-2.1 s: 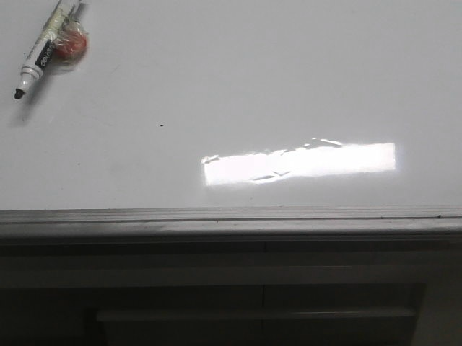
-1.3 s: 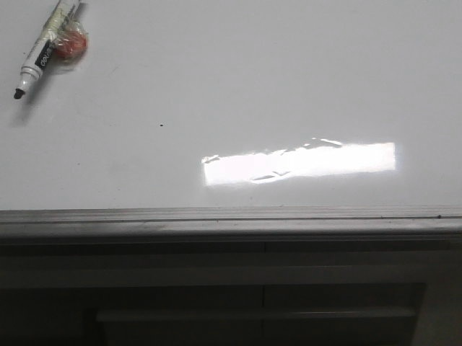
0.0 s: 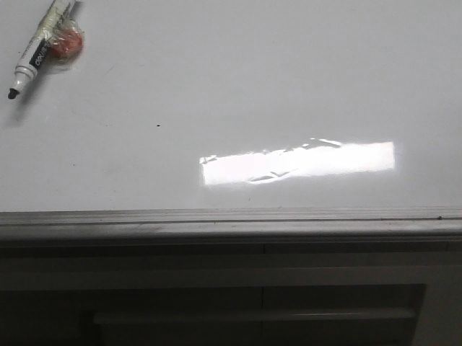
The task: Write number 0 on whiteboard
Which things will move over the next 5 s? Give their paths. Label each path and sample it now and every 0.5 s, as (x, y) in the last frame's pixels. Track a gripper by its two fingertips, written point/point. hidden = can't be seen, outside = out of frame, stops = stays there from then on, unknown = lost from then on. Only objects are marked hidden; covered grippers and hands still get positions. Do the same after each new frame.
white marker with taped red magnet: (53, 36) (53, 36) (53, 36) (62, 20) (72, 4) (73, 2) (69, 5) (61, 8) (57, 13) (58, 17) (86, 10)
left gripper: outside outside (69, 55)/(45, 61) (71, 48)/(46, 50) (73, 40)/(48, 40) (73, 41)/(47, 40) (57, 61)/(33, 58) (36, 90)/(13, 82) (28, 98)/(7, 89) (21, 106)/(2, 96) outside

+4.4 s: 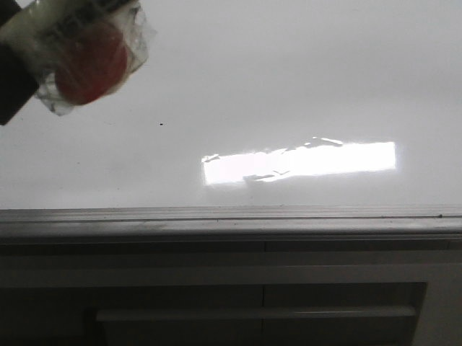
white marker with taped red magnet: (52, 19) (80, 12) (109, 5) (165, 4) (241, 7) (316, 10) (319, 47) (335, 81) (393, 63) (381, 14) (319, 12)
right gripper: outside outside outside outside outside outside outside (319, 62)/(336, 67) (378, 47)/(394, 52) outside outside

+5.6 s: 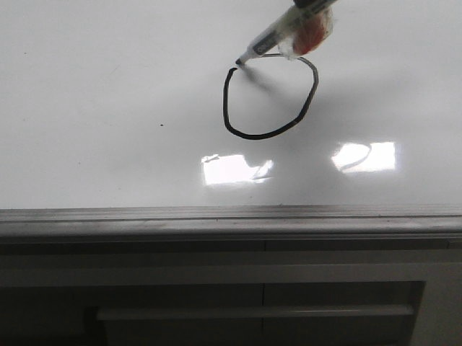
white marker with taped red magnet: (297, 17) (205, 11) (113, 4) (22, 0) hidden hidden hidden hidden (40, 0) (115, 47) (126, 54)
left gripper: outside outside outside outside outside outside outside outside (95, 16)/(75, 28) (138, 98)/(118, 107) (147, 103)/(128, 112)

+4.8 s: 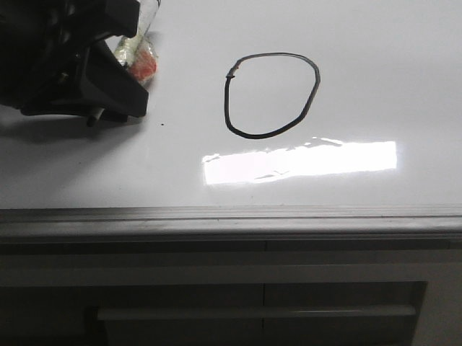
white marker with taped red magnet: (126, 55) (128, 53) (125, 60) (123, 67) stops

